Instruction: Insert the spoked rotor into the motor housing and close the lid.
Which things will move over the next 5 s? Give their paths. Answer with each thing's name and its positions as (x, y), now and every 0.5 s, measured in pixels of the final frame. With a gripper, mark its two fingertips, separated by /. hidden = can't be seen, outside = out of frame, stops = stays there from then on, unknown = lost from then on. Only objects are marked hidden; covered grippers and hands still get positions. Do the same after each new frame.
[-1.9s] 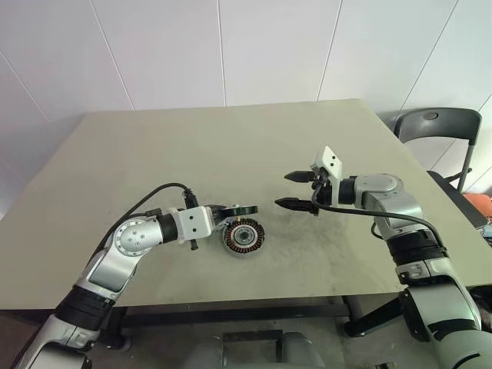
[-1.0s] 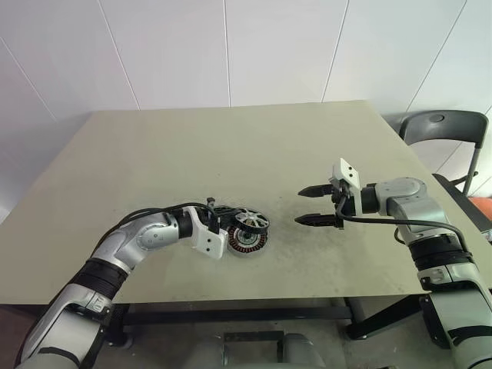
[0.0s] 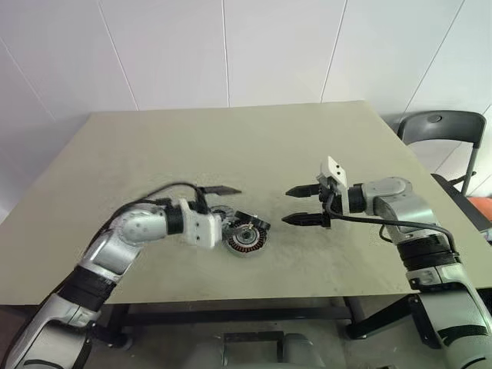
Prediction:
spoked rotor: (253, 221) (253, 221) (253, 221) (254, 209) (254, 217) (246, 223) (248, 230) (244, 235) stops
left gripper: (242, 191)/(238, 226) (149, 188)/(174, 208) (150, 187)/(176, 204) (143, 182)/(171, 200) (141, 183)/(168, 200) (143, 184)/(170, 202) (167, 215)/(188, 238) (176, 225)/(194, 250) stops
right gripper: (285, 194)/(281, 220) (258, 204)/(256, 230) (255, 214)/(254, 240) (254, 214)/(251, 225) (255, 222)/(252, 233) (251, 227)/(249, 237) (252, 232)/(252, 243) (248, 235)/(251, 251) (237, 226)/(253, 256) (234, 201)/(235, 230) (234, 226)/(235, 234)

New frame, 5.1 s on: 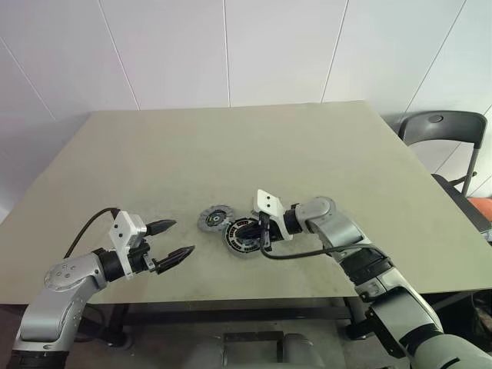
spoked rotor: (245, 235) (245, 235) (245, 235) (245, 235) (244, 233) (240, 224) (238, 230) (236, 233) stops
round motor housing with copper coils: (244, 238) (244, 238) (244, 238) (244, 238) (243, 236) (239, 228) (238, 234) (236, 236) stops
gray round lid: (217, 218) (216, 219) (214, 220) (214, 220) (219, 216) (239, 200) (253, 205) hidden (256, 209) (254, 209) (260, 213)
right gripper: (234, 231)/(235, 235) (240, 223)/(245, 231) (251, 215)/(268, 232) (257, 222)/(278, 241) (255, 224)/(266, 234) (251, 226)/(258, 236) (246, 234)/(250, 246) (241, 230)/(248, 245) (241, 214)/(260, 237) (245, 227)/(265, 242) (245, 229)/(257, 239)

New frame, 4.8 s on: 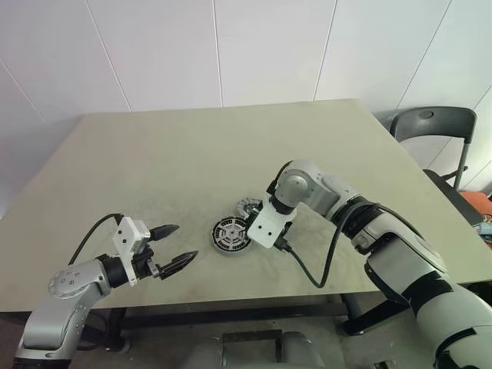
spoked rotor: (231, 234) (236, 229) (241, 226) (238, 231) (239, 231) stops
round motor housing with copper coils: (231, 236) (236, 231) (241, 229) (238, 234) (239, 234) stops
gray round lid: (254, 209) (267, 220) (281, 232) (279, 238) (281, 238) (281, 236) (281, 235) (281, 233) (280, 228) (280, 223) (279, 218)
right gripper: (245, 229)/(258, 239) (245, 229)/(254, 239) (246, 230)/(251, 241) (242, 234)/(248, 247) (246, 209)/(248, 238) (272, 218)/(278, 224) (285, 241)/(293, 247) (275, 247)/(286, 256) (275, 235)/(286, 248) (280, 227)/(289, 239) (285, 222)/(290, 230)

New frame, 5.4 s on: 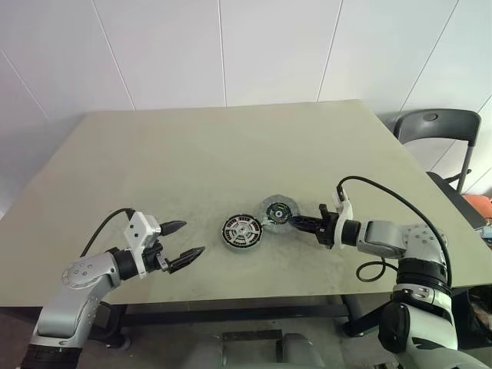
spoked rotor: (242, 231) (237, 231) (240, 229) (241, 228) (243, 228) (240, 228) (237, 228) (234, 228) (231, 228) stops
round motor housing with copper coils: (242, 234) (238, 234) (240, 232) (241, 231) (243, 231) (240, 231) (237, 231) (234, 231) (231, 231) stops
gray round lid: (279, 214) (272, 207) (271, 202) (270, 201) (270, 209) (270, 211) (267, 210) (263, 209) (259, 208) (251, 199) (246, 198)
right gripper: (288, 219)/(291, 223) (283, 212)/(285, 215) (280, 206)/(282, 209) (280, 197)/(272, 204) (272, 204)/(274, 210) (277, 210)/(286, 225) (274, 211)/(282, 225) (269, 211)/(274, 220) (263, 211)/(266, 216) (257, 207)/(260, 211) (254, 203)/(255, 207)

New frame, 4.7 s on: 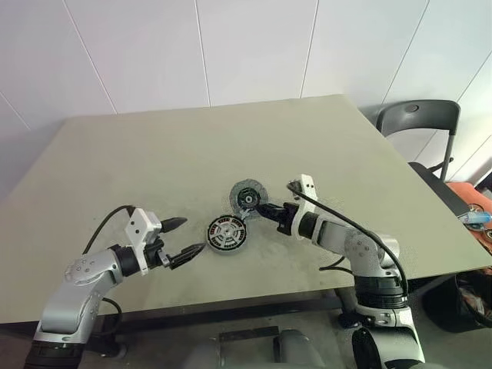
spoked rotor: (227, 232) (232, 229) (238, 226) (238, 226) (238, 226) (238, 226) (233, 226) stops
round motor housing with copper coils: (227, 234) (232, 231) (238, 229) (238, 229) (238, 229) (238, 229) (233, 229) stops
gray round lid: (248, 198) (244, 198) (242, 210) (241, 227) (241, 227) (241, 226) (236, 226) (228, 221) stops
left gripper: (188, 219)/(206, 244) (186, 218)/(205, 242) (185, 217)/(203, 241) (184, 217)/(202, 241) (183, 218)/(202, 241) (184, 221)/(204, 245) (184, 221)/(204, 245) (177, 225)/(197, 248) (170, 231)/(191, 253) (171, 228)/(192, 251) (180, 226)/(197, 244)
right gripper: (255, 207)/(258, 210) (254, 201)/(253, 205) (254, 200)/(250, 214) (249, 213)/(244, 245) (240, 205)/(240, 236) (236, 212)/(240, 241) (233, 213)/(236, 238) (225, 206)/(227, 230) stops

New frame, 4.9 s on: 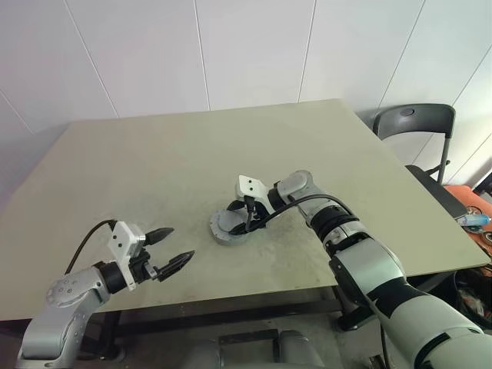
spoked rotor: (230, 226) (230, 226) (231, 226) (232, 226) (232, 226) (232, 226) (232, 226) (230, 223) (228, 222) (228, 204) (216, 197)
round motor housing with copper coils: (230, 228) (230, 228) (231, 228) (232, 228) (232, 228) (232, 228) (232, 228) (230, 225) (228, 224) (228, 207) (216, 200)
gray round lid: (230, 224) (230, 224) (231, 224) (232, 224) (232, 224) (232, 224) (232, 224) (229, 220) (227, 219) (227, 201) (216, 194)
left gripper: (175, 229)/(195, 251) (203, 214)/(206, 217) (209, 218)/(212, 220) (214, 221)/(218, 223) (218, 223)/(221, 225) (218, 223)/(221, 226) (217, 224)/(220, 227) (214, 226)/(217, 228) (193, 217)/(193, 221) (183, 205)/(186, 217) (193, 194)/(198, 214)
right gripper: (226, 209)/(228, 233) (226, 209)/(228, 233) (227, 208)/(228, 232) (228, 207)/(229, 232) (238, 184)/(231, 200) (244, 206)/(252, 219) (241, 215)/(254, 228) (241, 217)/(250, 224) (239, 216)/(248, 223) (243, 199)/(250, 208) (232, 192)/(238, 201)

